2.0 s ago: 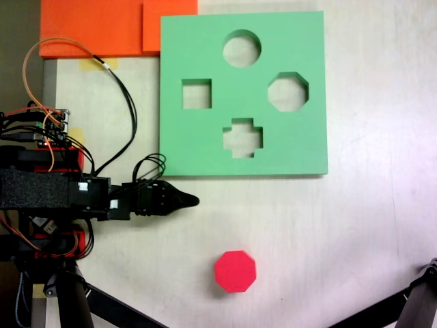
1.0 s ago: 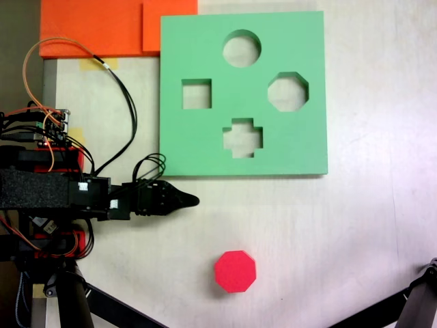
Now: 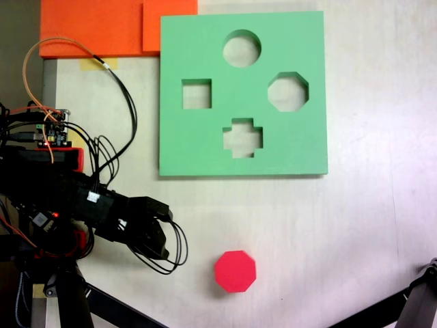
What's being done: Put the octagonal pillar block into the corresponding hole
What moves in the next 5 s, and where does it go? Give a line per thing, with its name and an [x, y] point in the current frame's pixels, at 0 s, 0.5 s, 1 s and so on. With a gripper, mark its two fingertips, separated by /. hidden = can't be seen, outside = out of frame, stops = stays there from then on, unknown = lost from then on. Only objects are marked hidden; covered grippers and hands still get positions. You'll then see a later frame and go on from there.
red octagonal block: [235, 271] [235, 271] [235, 271] [232, 269] [231, 268] [231, 268] [232, 267] [233, 266] [235, 263] [238, 244] [248, 190]
black robot gripper: [166, 220]/[164, 256] [197, 244]/[193, 293] [221, 253]/[218, 307] [231, 249]/[229, 306] [231, 247]/[222, 301] [231, 247]/[218, 297] [231, 246]/[220, 294] [233, 246]/[223, 290] [235, 243]/[226, 283] [238, 225]/[228, 262] [249, 171]/[237, 208]

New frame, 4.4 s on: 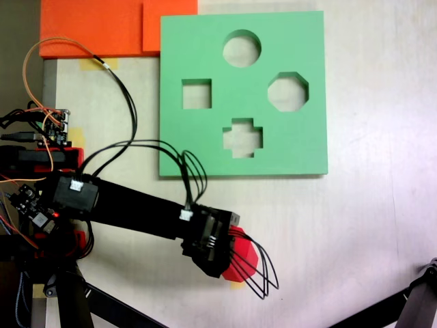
red octagonal block: [236, 255] [246, 200] [256, 146] [261, 110] [262, 102] [272, 95] [283, 88] [289, 83] [291, 81] [293, 85] [293, 87]
black robot gripper: [236, 236]/[226, 273] [246, 182]/[235, 219] [257, 127]/[245, 165] [262, 92]/[250, 129] [263, 83]/[252, 121] [273, 77]/[264, 116] [282, 70]/[276, 111] [287, 65]/[284, 107] [287, 62]/[288, 106] [290, 65]/[293, 109] [286, 66]/[290, 113]

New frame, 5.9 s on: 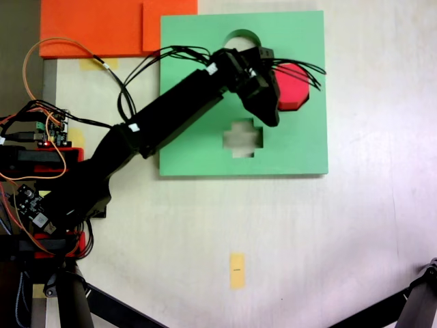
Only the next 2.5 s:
black robot gripper: [270, 68]/[274, 124] [226, 119]/[240, 160] [215, 187]/[228, 209] [206, 202]/[213, 211] [197, 202]/[199, 203] [197, 202]/[199, 203]

